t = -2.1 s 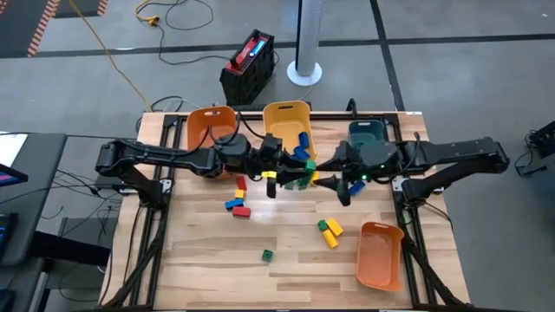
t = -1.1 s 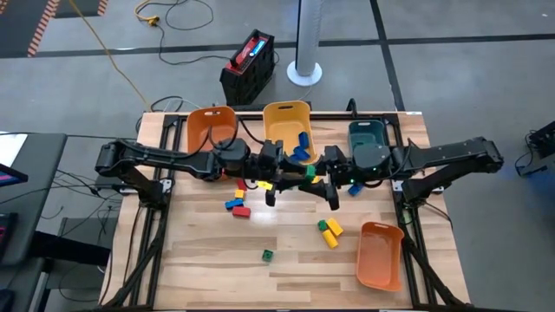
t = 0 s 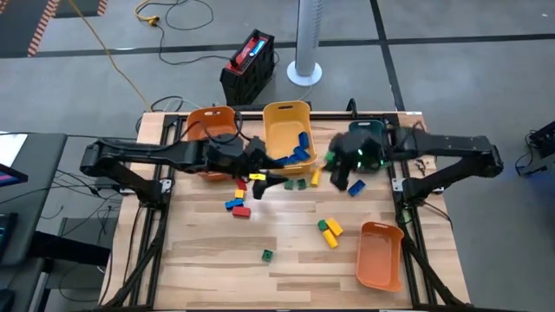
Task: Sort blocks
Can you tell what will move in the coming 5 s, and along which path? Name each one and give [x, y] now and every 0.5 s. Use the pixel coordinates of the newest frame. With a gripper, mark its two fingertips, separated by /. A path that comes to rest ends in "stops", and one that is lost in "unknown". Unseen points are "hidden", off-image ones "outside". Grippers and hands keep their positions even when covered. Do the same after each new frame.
long green block: [330, 159] [354, 136] hidden hidden [356, 145] hidden [356, 145] stops
robot's left gripper: [285, 167]/[288, 179] [279, 178]/[282, 191] [278, 180]/[282, 193] [277, 185]/[280, 199] [276, 186]/[279, 199] [273, 183]/[276, 197] [269, 184]/[273, 198] stops
robot's right gripper: [322, 168]/[325, 162] [362, 139]/[369, 136] [360, 145]/[366, 142] [359, 149]/[366, 145] [361, 148]/[369, 143] [350, 174]/[349, 160] [339, 200]/[339, 186] [331, 226]/[337, 214] [330, 231]/[336, 220] [332, 229]/[339, 218] [331, 221]/[333, 216]

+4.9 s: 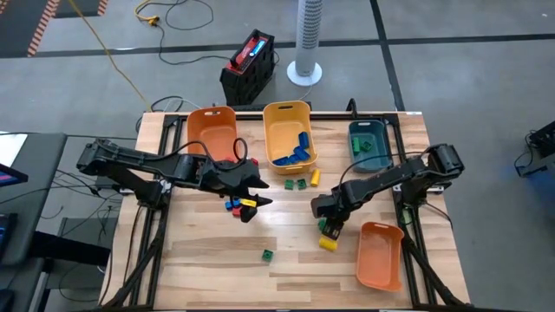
yellow rectangular block: hidden [334, 192] [370, 230] [375, 251] hidden [369, 266] stops
robot's right gripper: [332, 224]/[334, 219] [332, 199]/[335, 194] [372, 237]/[374, 232] [369, 267]/[372, 262] [369, 272]/[375, 262] [354, 239]/[362, 228] [317, 228]/[322, 215] [305, 240]/[307, 224] [305, 241]/[307, 225] [324, 250]/[326, 235] [328, 254]/[329, 239]

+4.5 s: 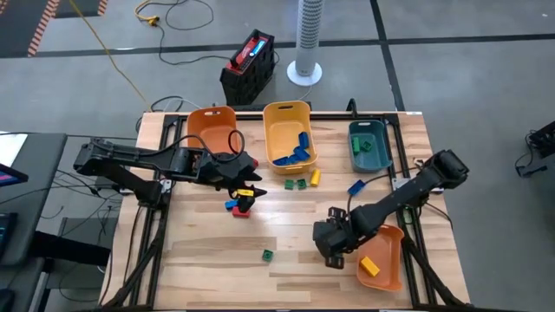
yellow rounded block: hidden hidden hidden [347, 205] [355, 216] [369, 236] [375, 249] [369, 251] stops
robot's left gripper: [262, 179]/[267, 192] [262, 179]/[267, 192] [261, 182]/[265, 194] [262, 179]/[266, 191] [261, 170]/[267, 182] [261, 166]/[267, 178] [264, 165]/[270, 177] [264, 166]/[270, 178] [264, 163]/[269, 175] [258, 171]/[265, 183] [254, 181]/[260, 193]
robot's right gripper: [324, 250]/[326, 235] [328, 254]/[329, 239] [327, 248]/[328, 240] [329, 220]/[331, 216] [366, 225]/[368, 222] [381, 251]/[385, 247] [373, 256]/[377, 252] [369, 253]/[376, 246] [374, 226]/[383, 219] [333, 201]/[338, 191] [314, 203]/[317, 191]

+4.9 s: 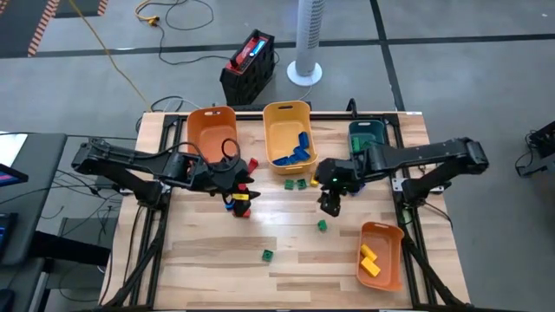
small green block: [323, 225] [323, 225] [323, 225] [323, 225] [323, 225] [323, 225] [323, 225] [321, 223] [318, 216] [310, 194] [309, 181]
robot's right gripper: [318, 202]/[321, 191] [314, 204]/[317, 192] [314, 204]/[317, 192] [319, 218]/[321, 205] [325, 232]/[321, 218] [326, 233]/[322, 219] [324, 232]/[321, 219] [322, 229]/[319, 218] [318, 220]/[318, 213] [308, 199]/[308, 192] [307, 183]/[308, 176]

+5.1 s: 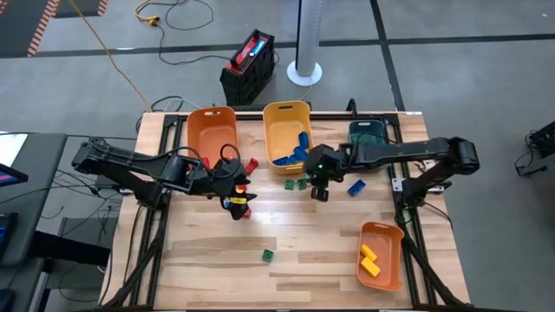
small green block: [309, 179] [335, 163] [357, 141] [357, 151] hidden hidden hidden hidden hidden hidden [362, 163]
robot's right gripper: [307, 182]/[308, 175] [331, 169]/[333, 162] [366, 146]/[372, 142] [363, 146]/[371, 141] [358, 155]/[363, 143] [360, 192]/[355, 179] [358, 197]/[353, 186] [362, 197]/[357, 186] [363, 198]/[359, 189] [366, 194]/[361, 184] [377, 188]/[369, 180]

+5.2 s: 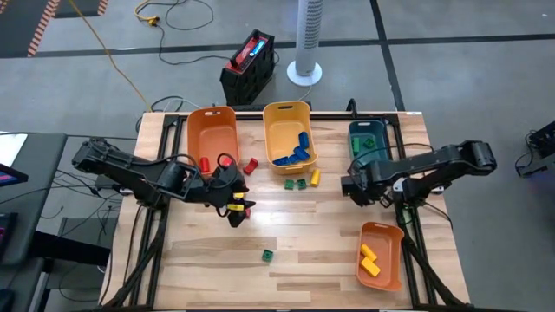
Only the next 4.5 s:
blue rectangular block: hidden hidden hidden [306, 139] hidden hidden [298, 147] stops
robot's left gripper: [249, 190]/[256, 203] [249, 193]/[255, 205] [249, 193]/[255, 205] [249, 192]/[255, 205] [248, 194]/[255, 207] [245, 200]/[251, 212] [235, 203]/[239, 217] [240, 213]/[237, 226] [248, 204]/[245, 216] [245, 205]/[242, 217]
robot's right gripper: [373, 188]/[366, 181] [367, 195]/[360, 189] [359, 191]/[356, 188] [319, 155]/[319, 151] [287, 152]/[288, 148] [293, 162]/[296, 153] [292, 151]/[296, 136] [289, 178]/[294, 162] [293, 186]/[299, 170] [290, 186]/[297, 170]

